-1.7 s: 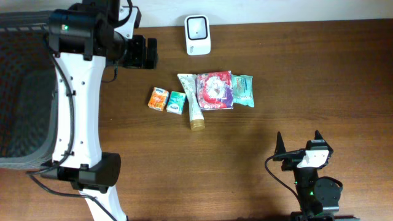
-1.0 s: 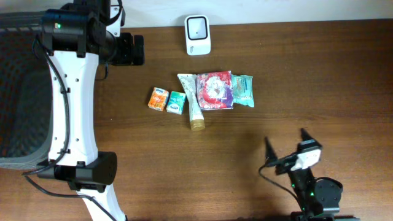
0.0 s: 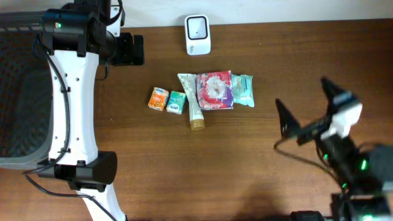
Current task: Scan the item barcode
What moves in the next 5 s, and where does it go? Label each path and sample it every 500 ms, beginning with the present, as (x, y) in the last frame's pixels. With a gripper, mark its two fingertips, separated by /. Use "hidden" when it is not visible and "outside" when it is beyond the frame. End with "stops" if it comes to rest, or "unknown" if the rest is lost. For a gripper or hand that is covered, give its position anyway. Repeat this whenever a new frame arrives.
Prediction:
light teal wipes packet: (243, 90) (243, 90) (243, 90) (243, 90) (240, 91) (230, 93) (219, 95) (215, 96) (241, 97) (258, 102) (257, 108)
red and purple pack: (215, 90) (215, 90) (215, 90) (215, 90) (213, 91) (202, 93) (191, 95) (187, 96) stops
white tube with gold cap: (192, 101) (192, 101) (192, 101) (192, 101) (190, 102) (179, 105) (169, 108) (165, 109) stops
small orange tissue pack: (158, 99) (158, 99) (158, 99) (158, 99) (157, 99) (150, 99) (143, 100) stops
small teal tissue pack: (176, 103) (176, 103) (176, 103) (176, 103) (174, 103) (165, 108) (156, 112) (152, 114) stops
robot's right gripper: (279, 99)/(319, 80) (248, 90)/(268, 84) (261, 83)/(287, 86) (265, 75)/(288, 83) (249, 77)/(262, 83) (232, 87)/(244, 90) (207, 93)/(218, 95) (214, 95)/(217, 96) (234, 94)/(234, 94) (272, 97)/(272, 97) (255, 102)/(256, 102)

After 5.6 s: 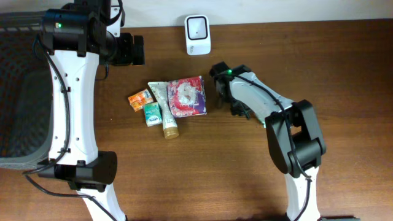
light teal wipes packet: (257, 115) (255, 114) (253, 113) (247, 118) (240, 121) (238, 122) (237, 120) (235, 118) (232, 114) (225, 101) (224, 99)
robot's right gripper: (252, 110)/(261, 107) (246, 89)/(263, 89) (255, 105)/(256, 105) (251, 114)/(253, 114) (235, 117)/(235, 117) (237, 112)/(238, 112) (226, 114)/(226, 114) (238, 128)/(240, 128) (235, 107)/(236, 107) (229, 106)/(229, 106) (224, 87)/(224, 87)

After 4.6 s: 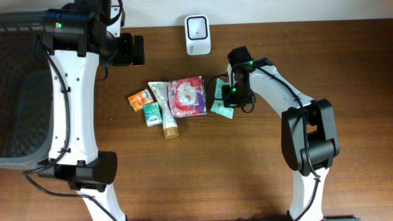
light teal wipes packet: (224, 99) (225, 101) (228, 110) (229, 116) (231, 120) (231, 120) (231, 120) (228, 121) (222, 121) (214, 111) (207, 97)
robot's right gripper: (229, 107)/(229, 107) (223, 86)/(223, 86) (231, 111)/(231, 111) (226, 116)/(226, 116) (222, 121)/(233, 119) (227, 111)/(244, 111) (233, 108)/(244, 110) (226, 112)/(234, 115) (223, 116)/(223, 116) (226, 94)/(226, 94) (214, 78)/(214, 78)

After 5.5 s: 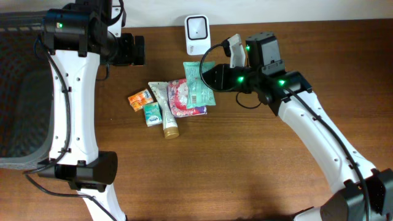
light teal wipes packet: (200, 84) (207, 81) (203, 83) (204, 87) (204, 87) (218, 94) (249, 109) (267, 123) (267, 123) (265, 123) (246, 101)
robot's right gripper: (204, 77)/(204, 77) (212, 74)/(212, 74) (208, 76)/(208, 76) (209, 79)/(209, 79) (209, 79)/(209, 79) (208, 82)/(208, 82) (274, 104)/(274, 104) (250, 117)/(267, 114) (258, 107)/(285, 107) (270, 119)/(284, 125) (249, 117)/(249, 117)

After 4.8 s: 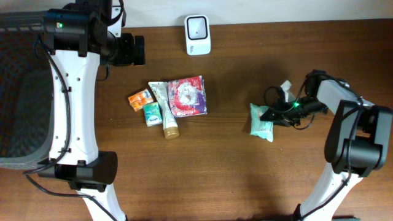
light teal wipes packet: (262, 122) (229, 74) (220, 46) (215, 25) (335, 68) (372, 93) (375, 98) stops
red and purple pack: (187, 96) (187, 96) (187, 96) (187, 96) (187, 96) (187, 96) (187, 96) (187, 96) (215, 86) (274, 105) (287, 111)
robot's right gripper: (262, 120)/(265, 121) (231, 47)/(231, 47) (198, 20)/(198, 20) (220, 23)/(220, 23) (354, 60)/(354, 61) (343, 67)/(360, 88) (220, 75)/(238, 77) (193, 93)/(203, 94) (224, 83)/(224, 83) (279, 86)/(279, 86) (297, 96)/(323, 107)

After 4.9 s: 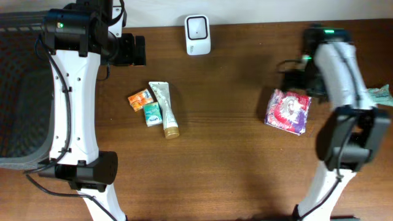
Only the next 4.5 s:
red and purple pack: (288, 112) (285, 110) (281, 109) (274, 114) (244, 113) (244, 113) (235, 110) (214, 74) (206, 61) (206, 63)
robot's right gripper: (285, 96)/(314, 102) (295, 114)/(304, 122) (290, 107)/(290, 107) (286, 115)/(291, 115) (221, 88)/(250, 90) (264, 103)/(280, 110) (245, 115)/(247, 116) (237, 69)/(237, 69) (223, 61)/(223, 61) (221, 65)/(221, 65)

